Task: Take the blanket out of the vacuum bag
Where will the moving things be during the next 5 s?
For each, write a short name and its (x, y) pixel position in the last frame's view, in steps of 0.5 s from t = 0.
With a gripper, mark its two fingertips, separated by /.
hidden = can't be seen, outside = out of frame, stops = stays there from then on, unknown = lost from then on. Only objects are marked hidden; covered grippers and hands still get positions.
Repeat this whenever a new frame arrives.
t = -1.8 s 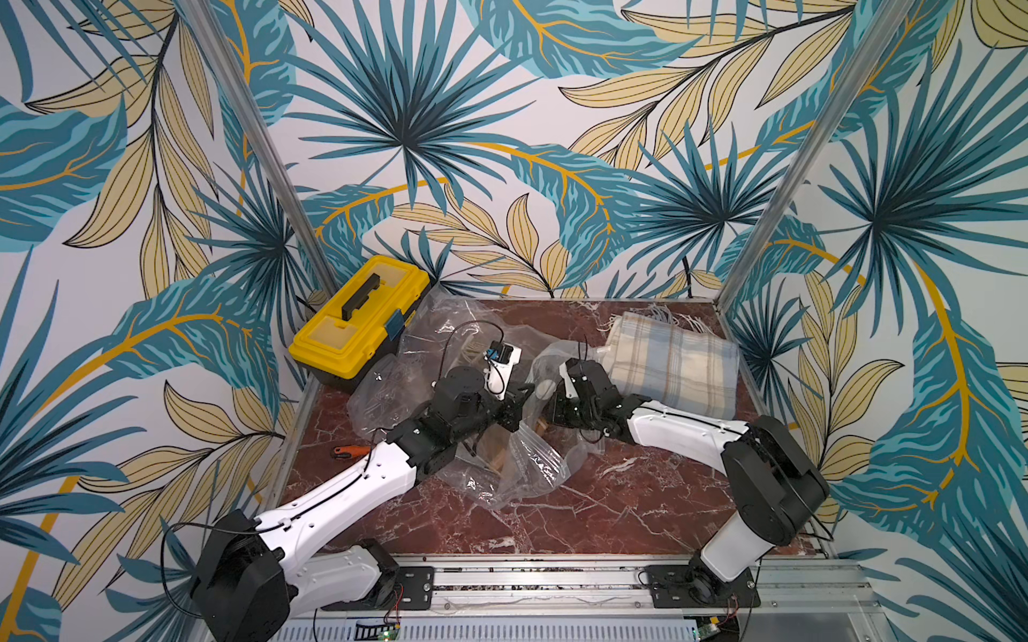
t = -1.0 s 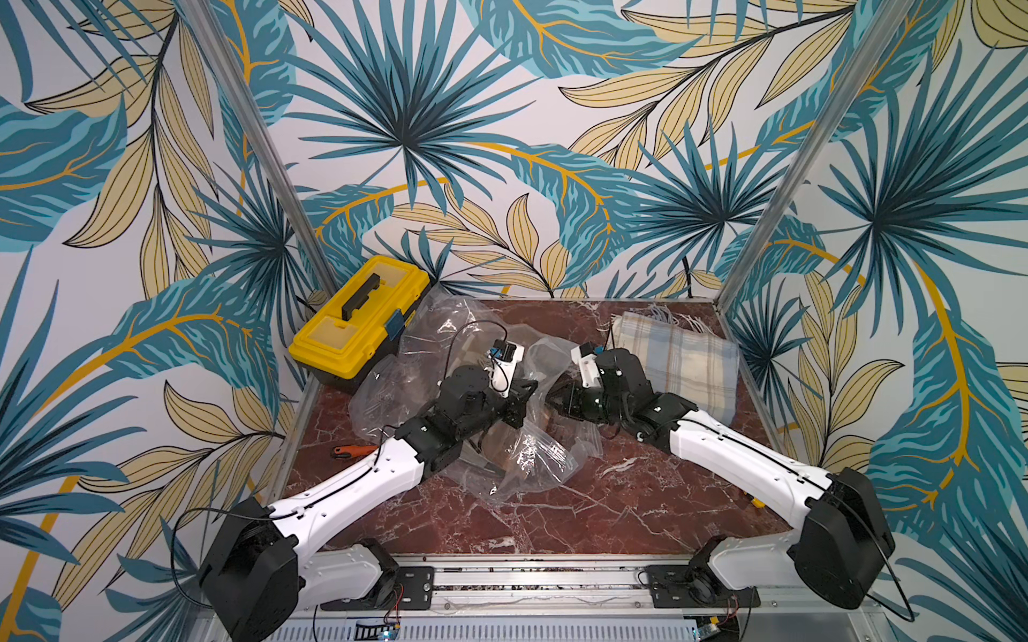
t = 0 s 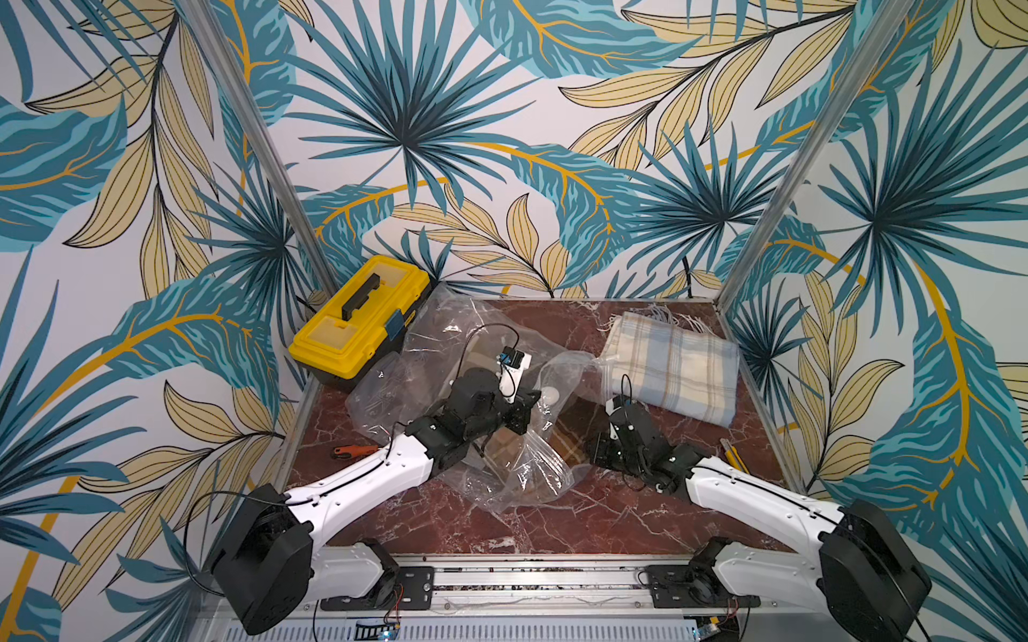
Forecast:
dark brown plaid blanket: (546, 435) (545, 437) (542, 437) (540, 437) (544, 434) (561, 422) (585, 406) (608, 388) (633, 360) (653, 359) (672, 364)
robot's right gripper: (585, 446)/(590, 447) (583, 441)/(605, 447) (576, 432)/(598, 437) (568, 429)/(579, 431) (566, 421)/(566, 421) (582, 394)/(582, 394) (603, 359)/(604, 359) (632, 328)/(633, 328) (661, 297)/(662, 297) (691, 297)/(691, 297) (712, 296)/(713, 296)

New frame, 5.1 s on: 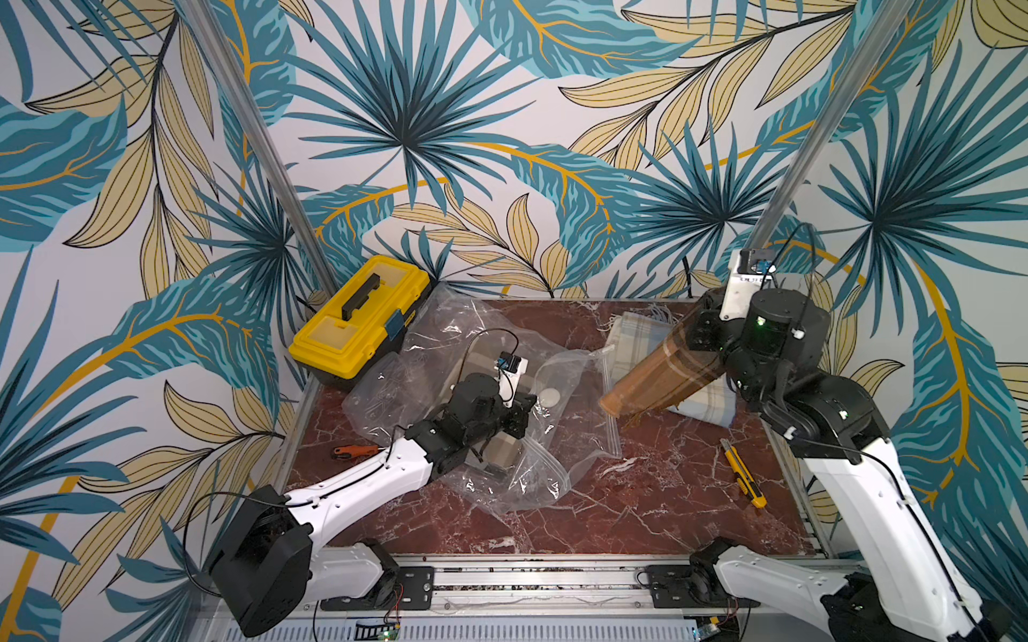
dark brown plaid blanket: (665, 366) (664, 342) (648, 318) (643, 302) (639, 296) (641, 305) (645, 336) (653, 348) (661, 355) (667, 358) (672, 360)
robot's left gripper: (536, 399)/(536, 399) (533, 401)/(533, 401) (531, 402)/(531, 402) (527, 406)/(527, 406) (522, 405)/(522, 405) (522, 408)/(522, 408) (527, 416)/(527, 416) (533, 419)/(533, 419) (534, 420)/(534, 420) (537, 417)/(537, 417) (542, 417)/(542, 417)
robot's right gripper: (705, 295)/(705, 295) (694, 272)/(694, 272) (678, 252)/(678, 252) (670, 237)/(670, 237) (665, 229)/(665, 229) (668, 254)/(669, 254) (674, 314)/(674, 314) (698, 351)/(698, 351) (717, 374)/(717, 374) (714, 386)/(714, 386) (715, 399)/(716, 399)

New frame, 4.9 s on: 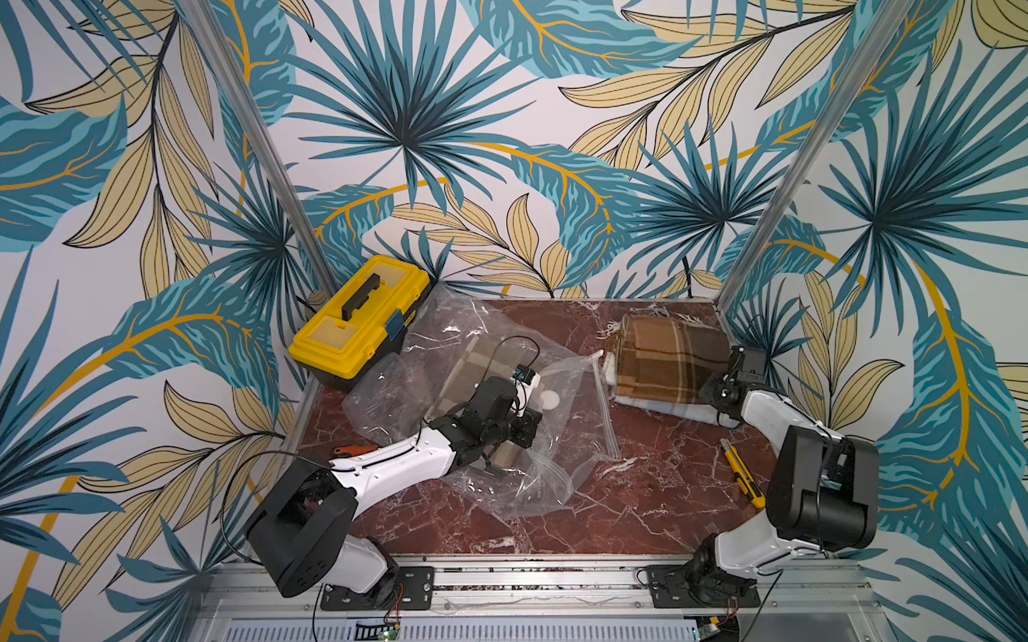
robot's left gripper: (541, 417)/(541, 417) (547, 416)/(547, 416) (554, 417)/(554, 417) (553, 415)/(553, 415) (559, 410)/(559, 410) (564, 392)/(564, 392) (557, 397)/(557, 397) (558, 395)/(558, 395) (555, 390)/(555, 390) stops
robot's right gripper: (715, 395)/(715, 395) (718, 388)/(744, 404) (693, 373)/(718, 390) (679, 404)/(701, 423) (700, 367)/(727, 384) (669, 389)/(689, 403) (623, 413)/(642, 424) (590, 416)/(611, 425) (562, 405)/(584, 413) (533, 392)/(554, 398) (527, 397)/(547, 404)

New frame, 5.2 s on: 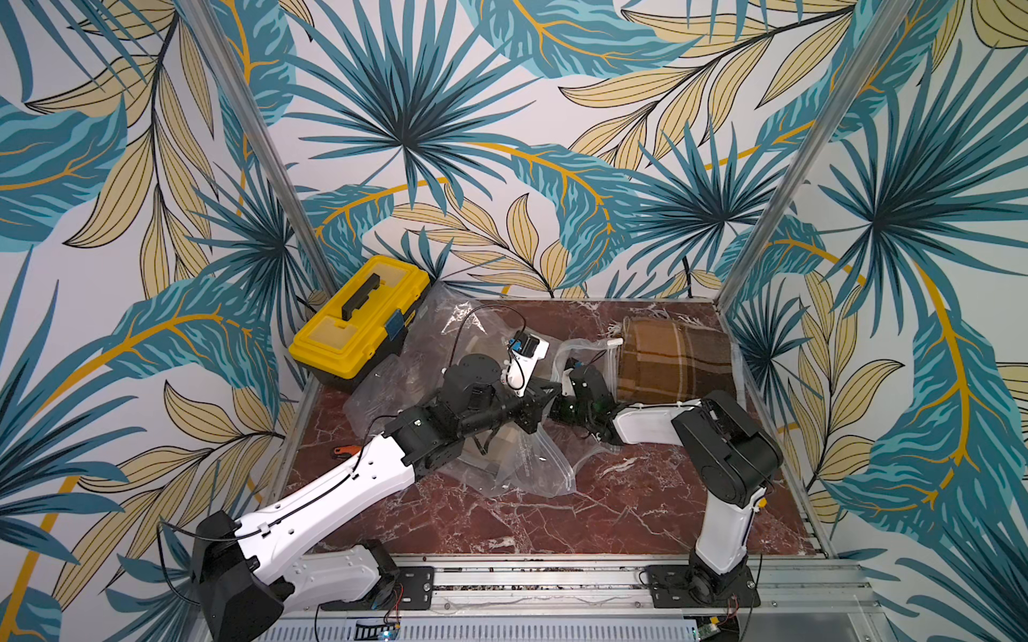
tan blanket with cream stripes: (491, 398) (491, 398) (491, 398) (491, 398) (493, 398) (496, 398) (506, 400) (520, 403) (540, 404) (559, 404) (588, 391)
robot's left gripper: (560, 387)/(560, 387) (560, 387)/(560, 387) (561, 387)/(561, 387) (561, 388)/(561, 388) (562, 386)/(562, 386) (562, 386)/(562, 386) (557, 388)/(557, 388) (560, 394)/(560, 394) (543, 387)/(543, 387) stops
robot's right gripper: (526, 400)/(546, 406) (521, 397)/(541, 403) (516, 394)/(531, 399) (517, 390)/(522, 392) (508, 385)/(516, 387) (511, 385)/(511, 385) (518, 371)/(518, 371) (539, 381)/(540, 382) (549, 384)/(550, 384) (563, 359)/(564, 359) (599, 332)/(599, 332)

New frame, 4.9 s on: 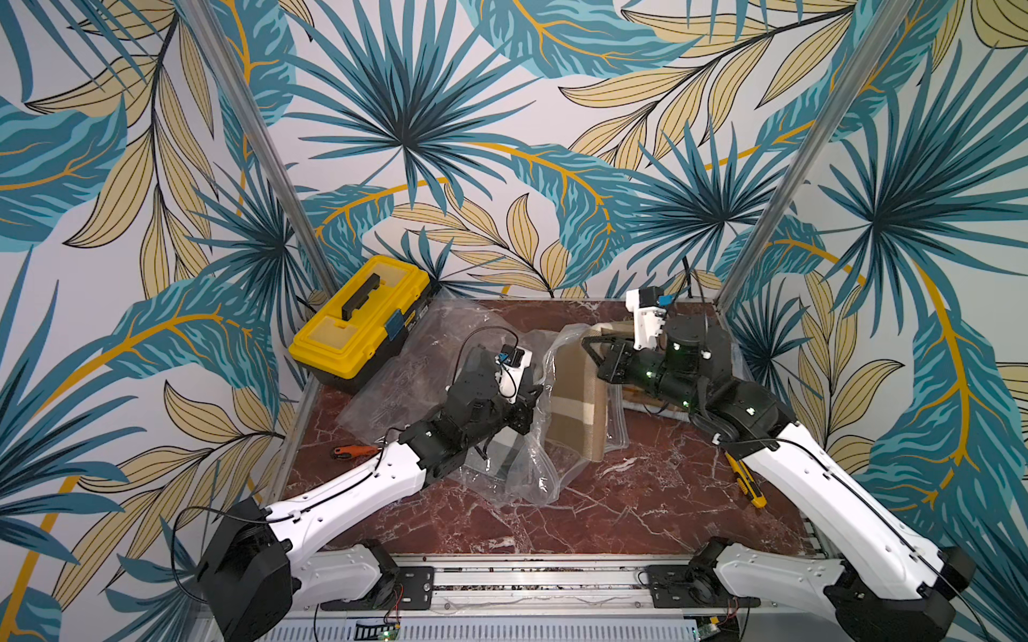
tan blanket with cream stripes: (578, 396) (626, 371) (671, 345) (674, 339) (673, 334) (660, 322) (652, 302) (651, 295) (647, 292) (650, 335) (658, 347)
robot's right gripper: (585, 340)/(586, 340) (651, 316)/(652, 316) (702, 293)/(703, 293) (706, 282)/(707, 282) (698, 283)/(699, 283) (682, 274)/(683, 274) (678, 246)/(679, 246) (673, 242)/(674, 242) (676, 243)/(677, 243) (692, 300)/(693, 300) (706, 341)/(707, 342)

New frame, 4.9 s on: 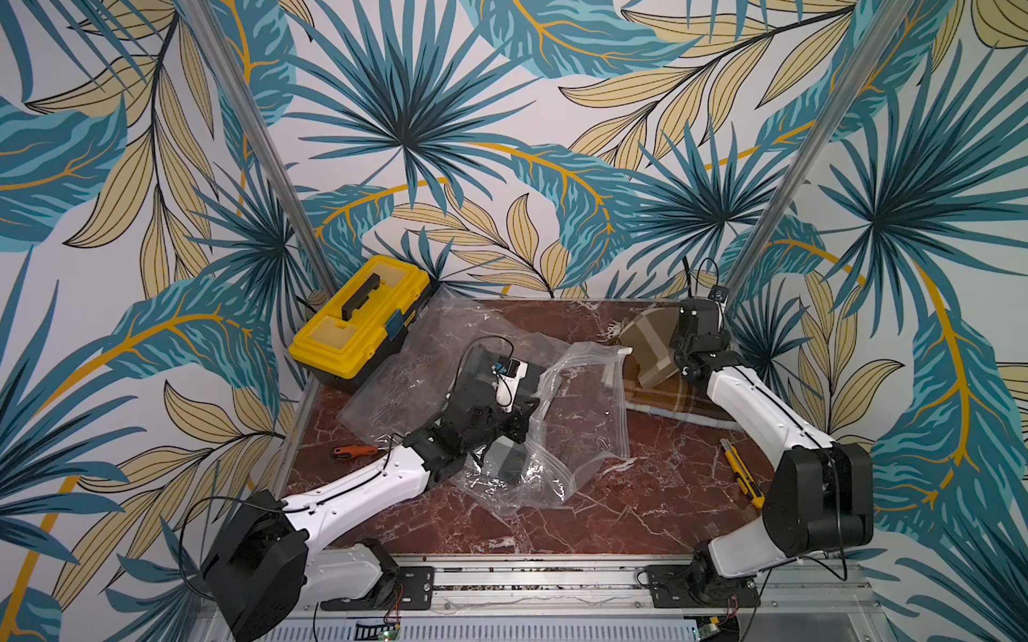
tan blanket with cream stripes: (657, 345) (664, 353) (669, 356) (676, 354) (680, 353) (681, 353) (681, 353) (675, 351) (662, 358) stops
robot's right gripper: (704, 330)/(705, 331) (713, 368)/(714, 368) (731, 366)/(760, 376) (654, 375)/(683, 375) (638, 393)/(665, 390) (650, 392)/(664, 390) (653, 390)/(654, 390) (633, 353)/(633, 353) (621, 379)/(633, 383) (656, 344)/(685, 352) (699, 350)/(722, 364)

